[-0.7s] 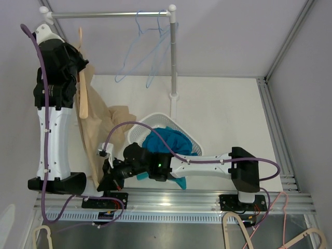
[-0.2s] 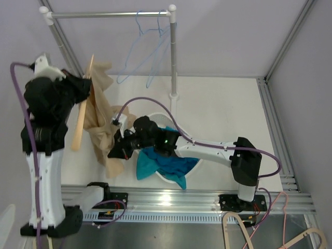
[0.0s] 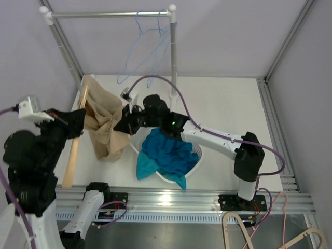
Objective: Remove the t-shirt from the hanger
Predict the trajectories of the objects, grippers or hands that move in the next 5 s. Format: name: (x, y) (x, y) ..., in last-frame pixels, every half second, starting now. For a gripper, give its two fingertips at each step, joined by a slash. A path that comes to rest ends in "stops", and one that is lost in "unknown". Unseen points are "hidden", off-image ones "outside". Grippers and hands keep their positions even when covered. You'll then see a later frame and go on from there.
beige t-shirt: (105, 120) (112, 123) (117, 123) (121, 113) (154, 92) (181, 90) (172, 99) (161, 124) (156, 143) (154, 145) (154, 146)
light wooden hanger: (77, 134) (91, 144) (96, 151) (87, 149) (84, 141) (84, 130) (86, 106) (88, 79) (93, 61) (99, 51) (100, 46)
blue and teal clothes: (167, 156) (167, 156) (167, 156) (167, 156) (167, 156) (167, 156) (167, 156) (166, 157) (164, 158) (160, 158) (159, 159)
robot's left gripper: (83, 108)/(84, 108) (102, 143)/(103, 143) (101, 155)/(101, 155) (75, 178)/(75, 178) (89, 137)/(89, 137) (86, 123)/(86, 123) (87, 91)/(87, 91) (94, 68)/(94, 67) (98, 42)/(98, 42) (101, 37)/(102, 36) (101, 30)/(101, 30)
robot's right gripper: (114, 129)/(114, 129) (109, 102)/(109, 102) (125, 84)/(125, 84) (119, 77)/(119, 77) (158, 6)/(158, 6) outside (165, 21)/(165, 21) (157, 85)/(157, 85) (172, 149)/(172, 149) (166, 152)/(166, 152) (162, 159)/(175, 153)

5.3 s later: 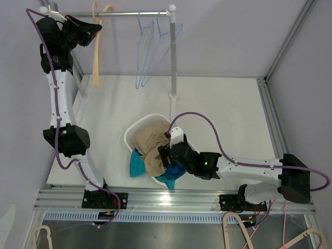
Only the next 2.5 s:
light wooden hanger: (100, 41) (100, 45) (102, 48) (105, 50) (110, 48) (108, 47)
robot's left gripper: (101, 27)/(101, 27) (101, 30)/(102, 29) (99, 42)/(102, 32) (86, 44)/(91, 30) (82, 69)/(93, 59) (89, 128)/(106, 126)
robot's right gripper: (161, 155)/(175, 147) (165, 146)/(180, 138) (168, 149)/(183, 140) (168, 152)/(184, 143) (179, 129)/(200, 119) (213, 126)/(235, 120)

